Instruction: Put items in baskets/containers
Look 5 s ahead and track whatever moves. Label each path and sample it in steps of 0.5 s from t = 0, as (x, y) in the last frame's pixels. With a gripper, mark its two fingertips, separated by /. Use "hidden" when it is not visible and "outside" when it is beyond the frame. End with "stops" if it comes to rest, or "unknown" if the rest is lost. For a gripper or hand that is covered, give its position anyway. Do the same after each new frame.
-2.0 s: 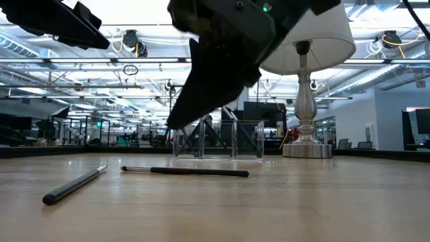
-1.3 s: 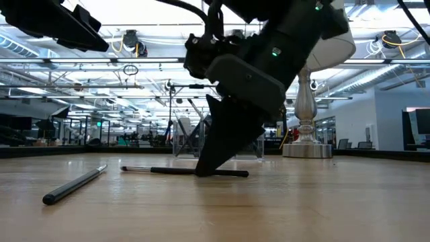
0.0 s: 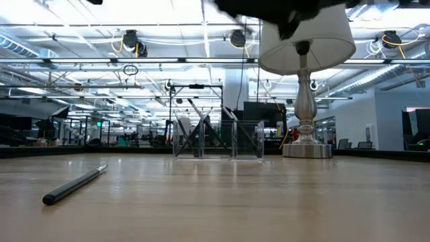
thin black makeup brush: hidden (248, 3) (222, 4) (209, 4) (206, 5) (191, 9) (175, 21) (189, 60) (203, 98) (212, 124) (213, 127)
robot's left gripper: outside outside outside outside outside outside outside (196, 48)/(197, 47) (210, 96)/(210, 96) (209, 108)/(211, 107) (201, 76)/(205, 73)
robot's right gripper: outside outside outside outside outside outside (201, 1)/(207, 13) (232, 46)/(232, 47) (235, 55)/(235, 55) (234, 52)/(234, 52) (233, 49)/(233, 49)

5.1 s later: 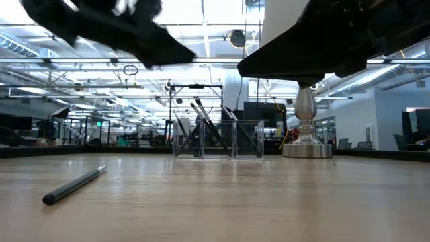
black and silver makeup brush: (75, 185) (75, 185) (75, 185) (77, 185) (87, 184) (116, 182) (158, 184) (204, 181) (211, 177) stops
robot's left gripper: (193, 60)/(194, 57) (118, 7)/(117, 6) (119, 21)/(119, 21) (132, 32)/(131, 31) (132, 34)/(131, 33) (129, 35)/(128, 34) (127, 34)/(126, 33) (122, 36)/(120, 35) (120, 35)/(118, 34) (117, 37)/(115, 36) (117, 38)/(115, 37)
robot's right gripper: (234, 51)/(234, 51) (145, 51)/(145, 51) (45, 108)/(45, 108) (46, 96)/(46, 96) (60, 165)/(60, 165) (92, 182)/(92, 182) (174, 202)/(174, 202) (244, 197)/(244, 197) (196, 98)/(196, 98) (187, 109)/(192, 113) (214, 166)/(221, 164)

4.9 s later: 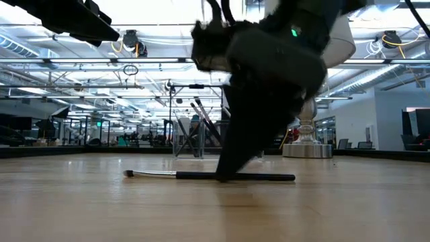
black and silver makeup brush: (210, 175) (214, 173) (213, 117) (219, 38) (242, 3) (228, 2) (214, 3) (201, 6) (189, 9) (168, 9) (186, 41)
robot's left gripper: (117, 38)/(115, 37) (120, 38)/(118, 37) (119, 26)/(117, 25) outside outside outside outside outside outside outside (181, 10)/(181, 10)
robot's right gripper: (214, 159)/(221, 158) (231, 187)/(234, 186) (203, 159)/(204, 159) outside outside outside outside outside outside outside/(217, 5) (248, 114)/(248, 114)

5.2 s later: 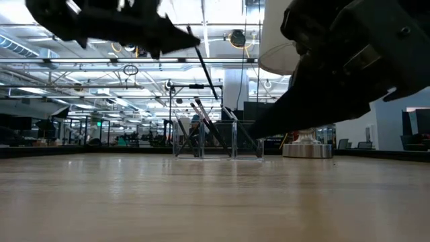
black and silver makeup brush: (203, 63) (207, 92) (211, 121) (212, 127) stops
robot's left gripper: (198, 41)/(198, 40) (209, 92)/(210, 92) (208, 104)/(210, 103) (174, 58)/(173, 54) (111, 29)/(111, 29) (117, 24)/(117, 24) (104, 18)/(104, 18) (110, 69)/(110, 69) (109, 85)/(109, 85) (111, 89)/(110, 88) (111, 89)/(109, 89)
robot's right gripper: (246, 116)/(246, 116) (248, 118)/(248, 118) (239, 102)/(239, 102) (245, 72)/(245, 72) outside (323, 21)/(323, 21) (337, 32)/(337, 32) (334, 51)/(334, 51) (333, 55)/(333, 55) (333, 50)/(333, 51) (333, 57)/(333, 57)

